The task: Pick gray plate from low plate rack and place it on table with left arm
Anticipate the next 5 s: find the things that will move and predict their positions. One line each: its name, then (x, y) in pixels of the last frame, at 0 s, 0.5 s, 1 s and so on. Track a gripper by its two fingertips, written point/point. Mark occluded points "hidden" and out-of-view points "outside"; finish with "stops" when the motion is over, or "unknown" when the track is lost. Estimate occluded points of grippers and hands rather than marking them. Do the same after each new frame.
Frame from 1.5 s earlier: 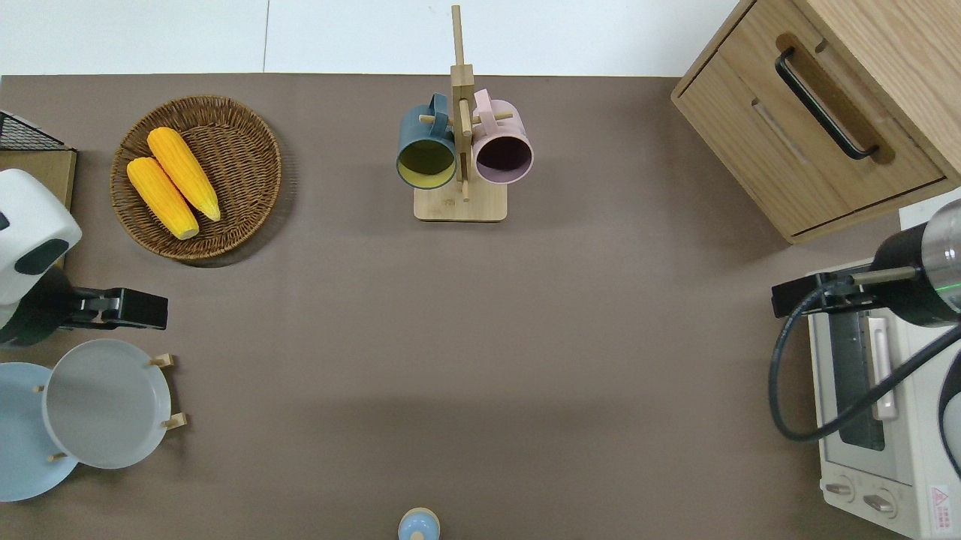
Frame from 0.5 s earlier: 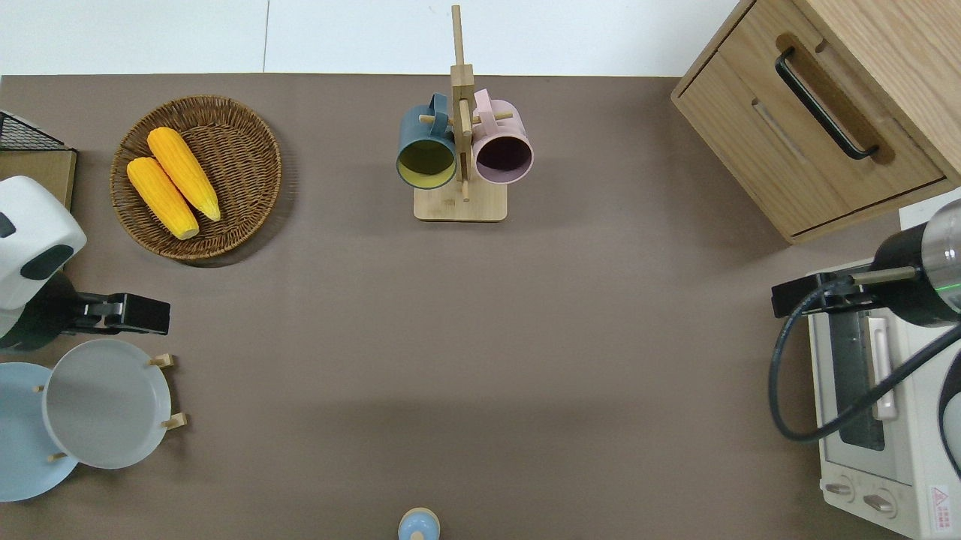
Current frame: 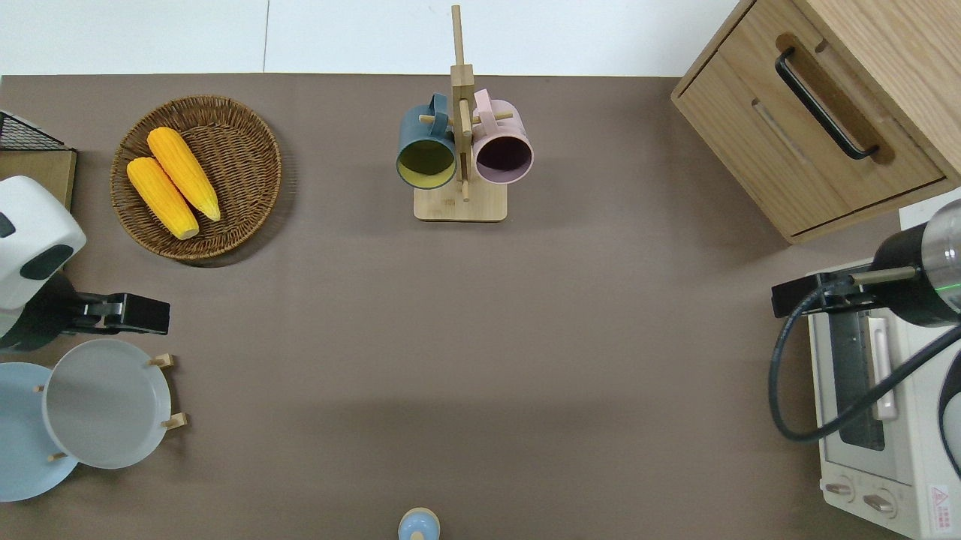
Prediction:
gray plate: (107, 403) (107, 403) (107, 403) (107, 403) (107, 403) (107, 403) (107, 403) (107, 403) (107, 403) (103, 406) (84, 408)
left gripper: (168, 316)/(170, 320) (91, 339)/(92, 341) (13, 362)/(15, 362) (9, 374)/(10, 374) (51, 393)/(54, 393) (69, 400)/(72, 400) (86, 404)/(88, 403) (105, 409)/(105, 408) (93, 409)/(95, 409) (88, 411)/(89, 411) (65, 411)/(67, 411)

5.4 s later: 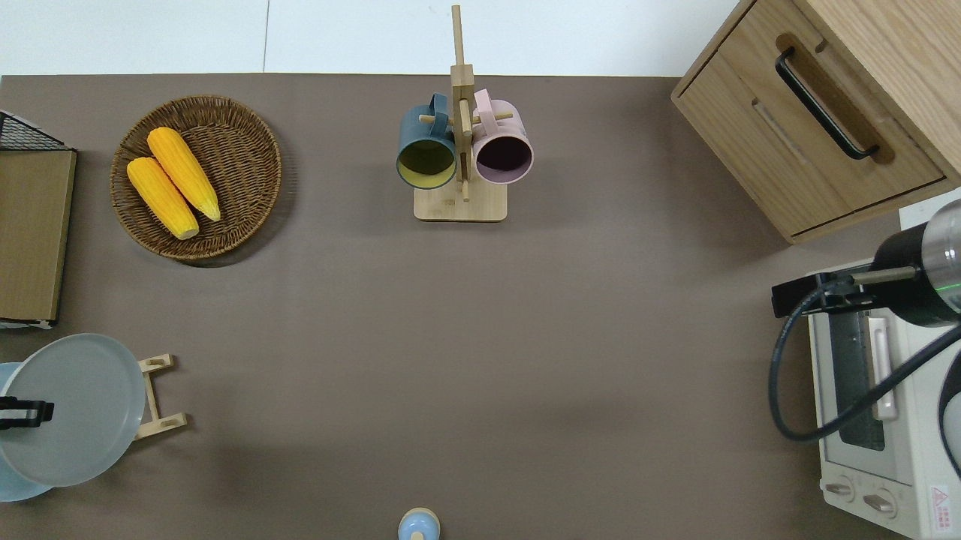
gray plate: (72, 409) (83, 423) (140, 417) (218, 414) (259, 413) (284, 416) (292, 418) (294, 418) (294, 416) (300, 410) (302, 409)
left gripper: (51, 411)/(53, 411) (57, 426)/(58, 426) (117, 418)/(119, 418) (197, 412)/(198, 412) (240, 411)/(241, 411) (268, 414)/(268, 414) (274, 415)/(274, 415) (280, 413)/(276, 413) (285, 409)/(277, 409) (273, 396)/(268, 396) (256, 385)/(254, 385)

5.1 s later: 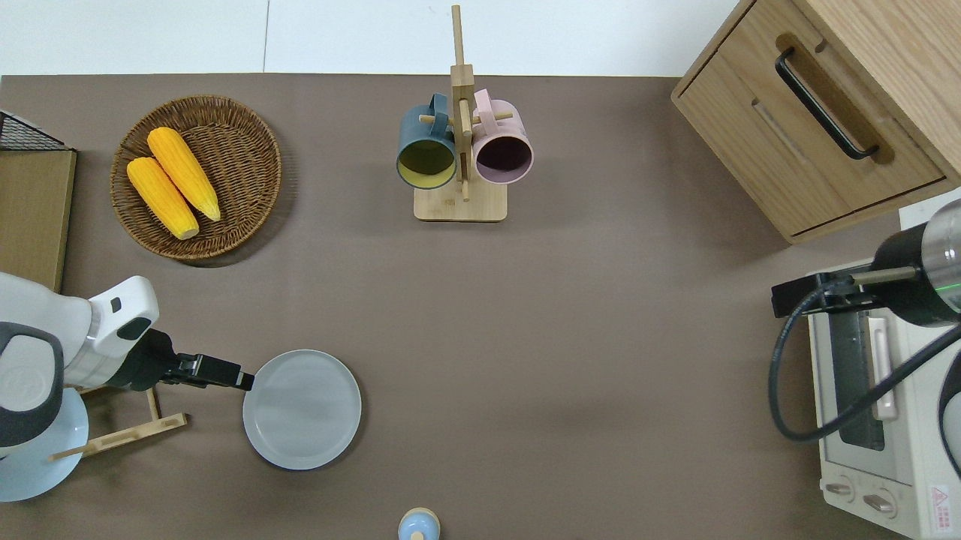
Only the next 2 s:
left gripper: (251, 382)/(251, 382) (161, 341)/(169, 344) (106, 333)/(117, 339) (100, 352)/(107, 356) (137, 355)/(140, 357)

